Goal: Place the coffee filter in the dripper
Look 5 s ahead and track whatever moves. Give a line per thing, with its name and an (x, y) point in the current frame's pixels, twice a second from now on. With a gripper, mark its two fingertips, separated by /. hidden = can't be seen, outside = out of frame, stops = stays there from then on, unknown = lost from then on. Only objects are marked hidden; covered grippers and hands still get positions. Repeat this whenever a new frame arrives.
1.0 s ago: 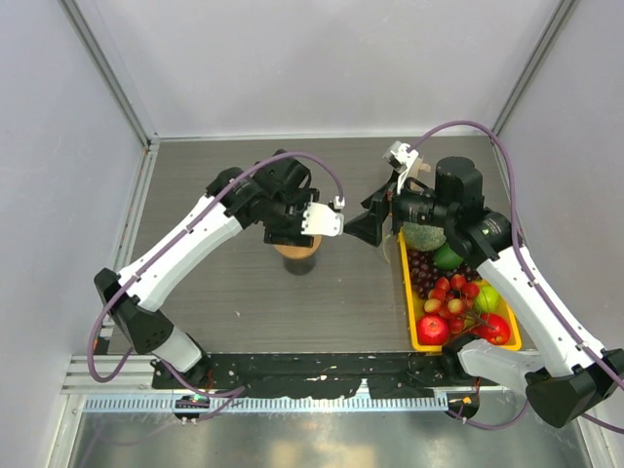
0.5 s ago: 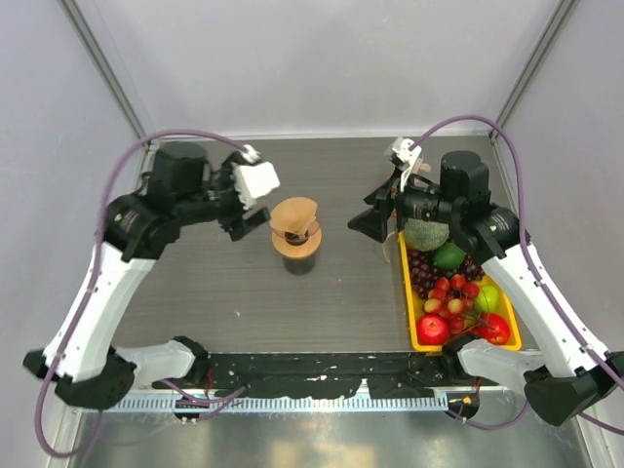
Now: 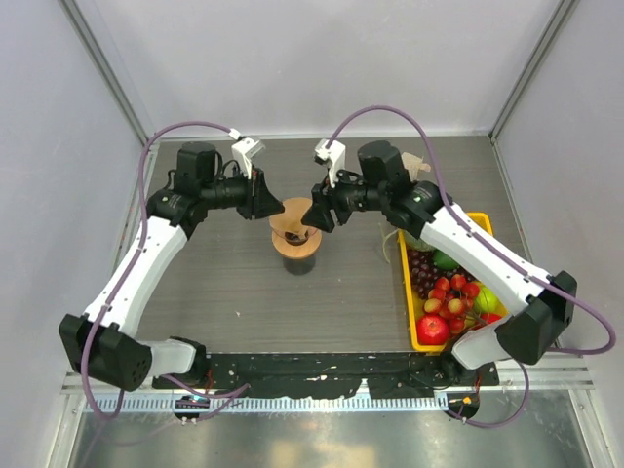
robot's left gripper: (282, 205)/(284, 207) (288, 206)/(289, 206) (289, 219)/(290, 219) (275, 200)/(284, 206) (237, 189)/(250, 199) (233, 191)/(246, 200) (233, 191)/(245, 200) (235, 191)/(246, 199) (236, 190)/(247, 197) (239, 191)/(248, 195) (253, 201)/(254, 201)
robot's right gripper: (304, 220)/(314, 205) (305, 224)/(314, 213) (307, 228)/(316, 217) (304, 204)/(313, 190) (293, 218)/(294, 218) (297, 229)/(297, 229) stops

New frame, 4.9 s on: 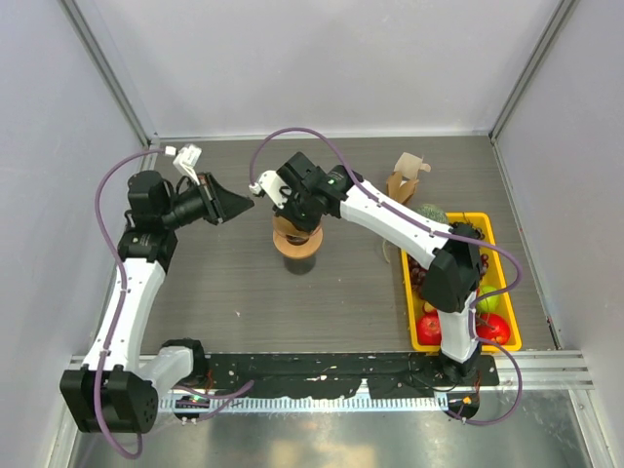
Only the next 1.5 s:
robot's left gripper: (251, 200)/(253, 201) (266, 206)/(267, 206) (272, 211)/(273, 211) (265, 210)/(266, 211)
robot's right gripper: (299, 229)/(299, 228) (298, 226)/(298, 226) (300, 217)/(300, 216) (323, 190)/(323, 189)

